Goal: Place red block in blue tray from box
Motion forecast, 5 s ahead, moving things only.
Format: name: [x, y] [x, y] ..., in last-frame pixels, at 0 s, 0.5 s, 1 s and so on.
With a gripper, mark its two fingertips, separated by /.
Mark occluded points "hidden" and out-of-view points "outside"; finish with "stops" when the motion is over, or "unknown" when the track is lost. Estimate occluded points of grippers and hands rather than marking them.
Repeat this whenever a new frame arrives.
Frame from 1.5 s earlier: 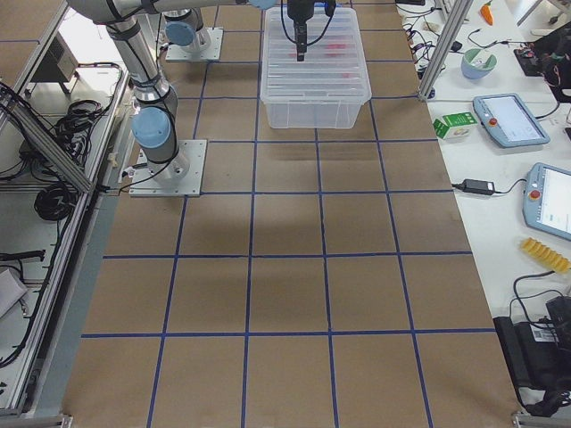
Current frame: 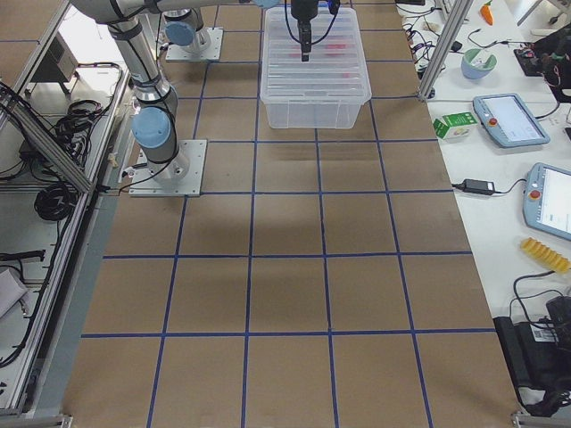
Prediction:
clear plastic box lid: [313, 52] [313, 52] [313, 52] [313, 57] [314, 66] [315, 75] [315, 81] stops
black robot gripper: [305, 62]/[305, 59] [312, 84]/[312, 81] [319, 106]/[320, 103] [323, 123]/[324, 120] [324, 136]/[326, 132] [326, 149]/[327, 144] [327, 148]/[328, 144] [327, 135]/[328, 130] [327, 120]/[328, 116] [313, 65]/[314, 62] [310, 62]/[311, 58]

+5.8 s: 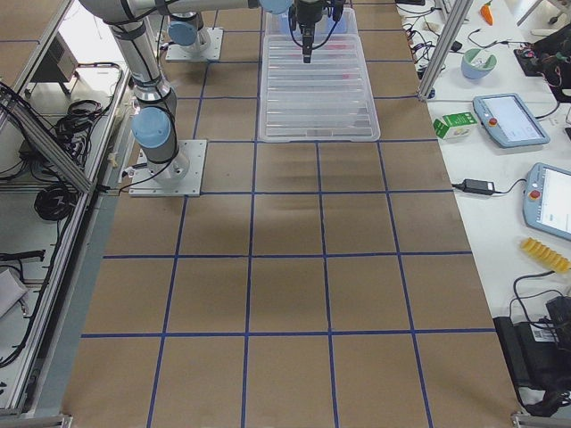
black robot gripper: [307, 63]/[307, 60] [307, 63]/[307, 60] [307, 63]/[307, 60] [308, 64]/[308, 61] [311, 68]/[311, 65] [314, 73]/[314, 69] [317, 86]/[317, 82] [321, 133]/[322, 128] [318, 149]/[320, 144] [314, 159]/[316, 155] [312, 159]/[314, 155]

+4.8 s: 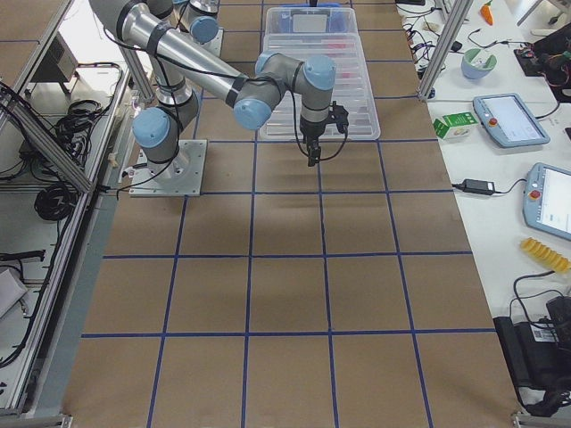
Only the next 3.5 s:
clear plastic box lid: [316, 85] [315, 70] [315, 59] [314, 52] stops
black robot gripper: [311, 166]/[313, 161] [314, 148]/[315, 145] [316, 134]/[317, 131] [317, 118]/[317, 115] [315, 92]/[316, 88] [314, 65]/[314, 62] [312, 57]/[313, 54] [311, 55]/[311, 52]

